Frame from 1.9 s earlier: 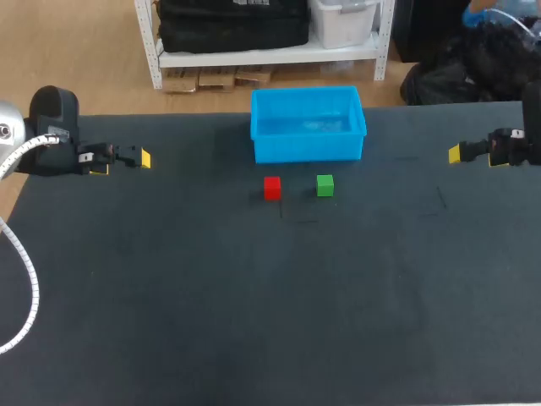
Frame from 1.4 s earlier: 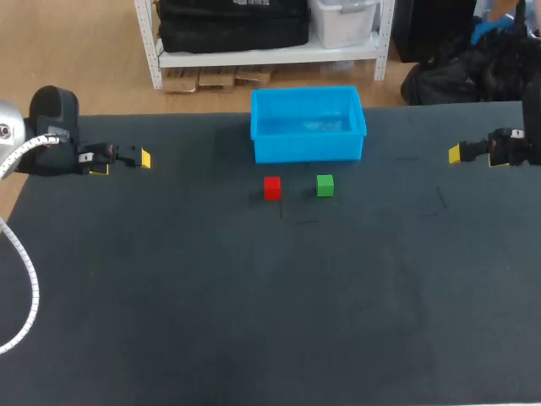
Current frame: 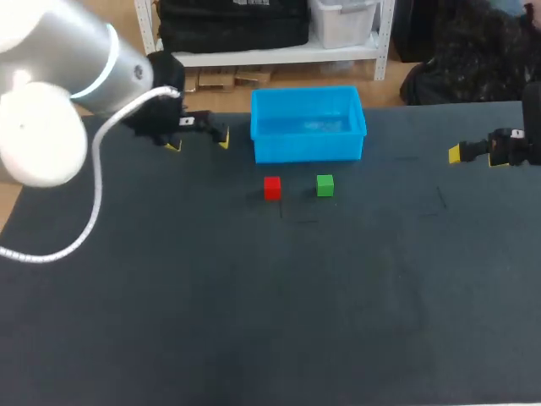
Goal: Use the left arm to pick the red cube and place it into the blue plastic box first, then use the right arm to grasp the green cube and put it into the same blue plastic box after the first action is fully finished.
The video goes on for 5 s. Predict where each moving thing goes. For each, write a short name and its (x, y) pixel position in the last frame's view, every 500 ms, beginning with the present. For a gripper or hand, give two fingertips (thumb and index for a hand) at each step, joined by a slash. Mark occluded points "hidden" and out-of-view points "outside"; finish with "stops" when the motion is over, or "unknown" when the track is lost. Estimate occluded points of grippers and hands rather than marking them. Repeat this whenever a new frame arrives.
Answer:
black trash bag: (473, 59) (473, 63) (472, 68) (472, 72) (472, 73) (472, 74) (465, 78) (463, 80) stops
blue-gloved hand: outside outside outside (492, 44)/(483, 46) (487, 60)/(476, 60) (482, 75)/(469, 74) (475, 75)/(464, 74) (483, 62)/(471, 64) (488, 68)/(474, 70) (493, 72)/(479, 76) (498, 84)/(485, 87)
robot's left gripper: (178, 146)/(222, 145) (182, 143)/(227, 143) (186, 150)/(232, 147) (220, 146)/(267, 141) (235, 142)/(281, 140) (239, 145)/(285, 144) (243, 160)/(288, 159) (244, 176)/(288, 174) (244, 189)/(287, 186) stops

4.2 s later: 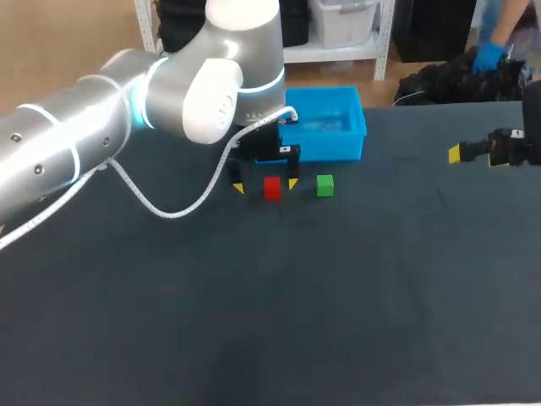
red cube: (272, 188) (272, 188) (272, 188) (270, 188) (269, 180) (269, 153) (267, 132) (264, 121) (258, 115) (253, 113) (261, 99)
black trash bag: (463, 83) (463, 83) (462, 83) (459, 84) (460, 84) (459, 75) (458, 69) (460, 65) (469, 49) (478, 34) (446, 38)
blue-gloved hand: (489, 70)/(476, 73) (495, 74)/(482, 78) (500, 90)/(488, 94) (494, 99)/(483, 101) (486, 70)/(474, 74) (484, 32)/(471, 37) (479, 22)/(466, 26) (472, 21)/(458, 25) outside outside outside
robot's left gripper: (242, 190)/(286, 187) (240, 192)/(284, 189) (245, 191)/(286, 189) (259, 191)/(274, 190) (260, 187)/(275, 187) (258, 157)/(274, 156) (256, 129)/(273, 129) (260, 119)/(277, 120) (250, 115)/(265, 117) (246, 113)/(261, 116) (254, 98)/(268, 101)

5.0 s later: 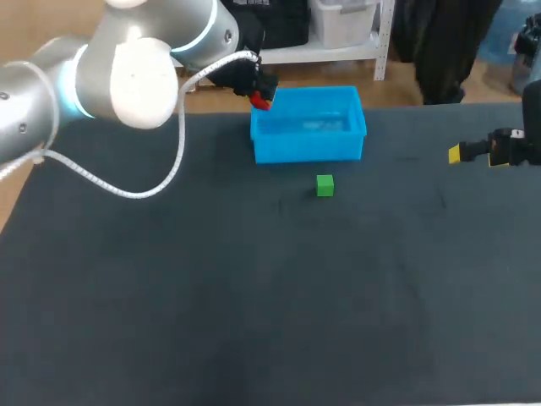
red cube: (261, 99) (269, 100) (277, 102) (285, 122) (292, 138) stops
black trash bag: (446, 38) (434, 45) (422, 51) (366, 49) (325, 47) hidden hidden hidden hidden hidden hidden
blue-gloved hand: outside outside (488, 101)/(475, 102) (399, 91)/(387, 93) (273, 94)/(260, 96) (182, 110)/(169, 111) outside outside outside outside outside
robot's left gripper: (254, 98)/(268, 101) (268, 90)/(281, 93) (273, 100)/(286, 102) (275, 113)/(288, 115) (268, 105)/(301, 110) (263, 84)/(301, 90) (252, 80)/(291, 87) (230, 107)/(271, 115) (205, 141)/(245, 150) (188, 156)/(227, 164) (182, 160)/(219, 167)

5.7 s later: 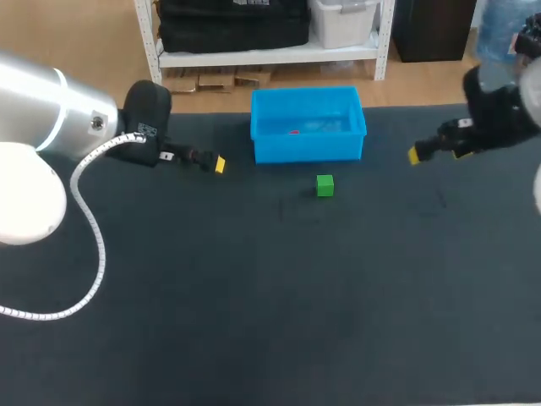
robot's right gripper: (415, 161)/(455, 156) (377, 172)/(420, 158) (373, 172)/(418, 155) (367, 177)/(417, 173) (335, 172)/(383, 165) (319, 168)/(365, 160) (313, 175)/(358, 170) (311, 183)/(355, 179) (306, 190)/(348, 186) (304, 190)/(345, 186) (318, 191)/(333, 190)

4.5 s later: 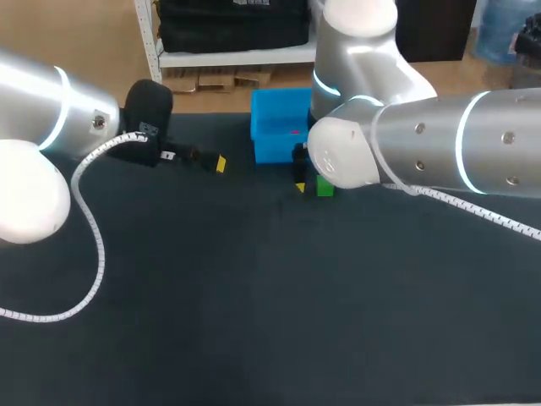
green cube: (325, 185) (325, 183) (325, 166) (324, 137) (323, 130) (322, 124) (324, 118) (323, 101) (323, 96) hidden hidden
robot's right gripper: (304, 190)/(345, 186) (318, 191)/(333, 190) (316, 173)/(331, 171) (316, 142)/(332, 140) (315, 131)/(331, 130) (312, 126)/(329, 126) (314, 120)/(329, 120) (314, 104)/(329, 104) (314, 100)/(328, 101) (315, 110)/(328, 110) (313, 114)/(334, 115)

